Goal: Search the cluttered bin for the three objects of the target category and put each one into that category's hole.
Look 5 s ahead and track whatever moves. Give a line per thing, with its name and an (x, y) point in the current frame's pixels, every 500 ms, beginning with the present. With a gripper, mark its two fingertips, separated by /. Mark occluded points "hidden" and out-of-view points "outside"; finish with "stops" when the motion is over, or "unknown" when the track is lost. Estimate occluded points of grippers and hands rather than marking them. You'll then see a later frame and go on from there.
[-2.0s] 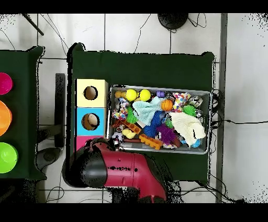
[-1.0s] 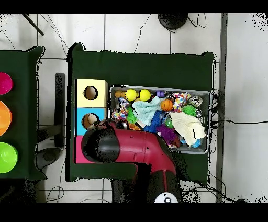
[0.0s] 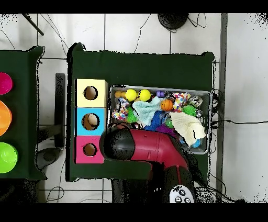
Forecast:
gripper: (121, 124)/(131, 124) (123, 124)/(132, 123) (123, 125)/(132, 124) (125, 128)/(133, 127) (128, 131)/(136, 129) (130, 133)/(137, 132) (127, 140)/(134, 138) (122, 142)/(129, 140) (122, 142)/(130, 140) (123, 142)/(130, 140) (124, 139)/(131, 137)

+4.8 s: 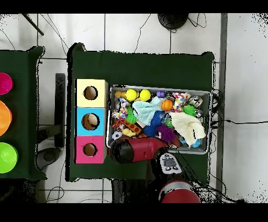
gripper: (123, 141)/(131, 139) (125, 135)/(132, 133) (122, 128)/(129, 126) (121, 124)/(129, 122) (125, 124)/(132, 122) (126, 127)/(133, 125) (125, 129)/(132, 127) (125, 132)/(132, 130) stops

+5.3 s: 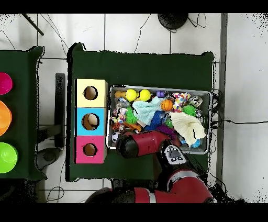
yellow plush duck: hidden hidden hidden hidden hidden hidden hidden hidden hidden (93, 144) (94, 149)
gripper: (126, 133)/(132, 131) (125, 132)/(132, 129) (127, 131)/(129, 131) (127, 131)/(128, 131) (125, 134)/(127, 133) (123, 131)/(125, 130) (120, 125)/(122, 125) (114, 123)/(116, 123) (97, 128)/(100, 127) (91, 140)/(93, 140) (94, 146)/(96, 146)

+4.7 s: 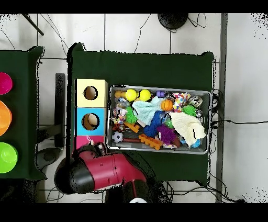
yellow plush duck: (93, 145) (94, 152) (94, 161) (90, 167) (86, 168) (87, 167) (88, 167) (88, 167) (88, 167) (87, 165) (87, 160)
gripper: (92, 143)/(94, 142) (95, 149)/(97, 148) (93, 159)/(95, 159) (91, 166)/(93, 165) (86, 167)/(88, 166) (86, 165)/(88, 165) (87, 165)/(89, 164) (88, 164)/(90, 164) (89, 167)/(91, 166) (87, 165)/(89, 164) (86, 158)/(88, 158)

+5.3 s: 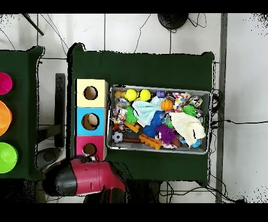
yellow plush duck: (88, 157) (89, 153) (90, 152) (89, 151) (89, 150) hidden hidden hidden hidden hidden hidden
gripper: (88, 157)/(90, 156) (91, 152)/(93, 152) (90, 150)/(92, 150) (88, 149)/(90, 149) (88, 147)/(89, 146) (88, 145)/(90, 145) (88, 146)/(94, 144) (88, 146)/(94, 144) (86, 150)/(93, 148) stops

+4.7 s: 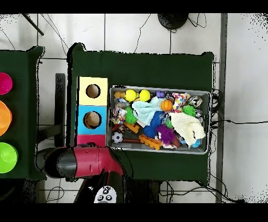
gripper: (87, 150)/(95, 148) (87, 149)/(95, 148) (87, 149)/(95, 148) (87, 149)/(96, 148) (91, 148)/(93, 148) (92, 146)/(92, 146) (91, 146)/(92, 146) (91, 146)/(92, 146) (82, 149)/(91, 147) (81, 150)/(90, 147) (86, 145)/(95, 143)

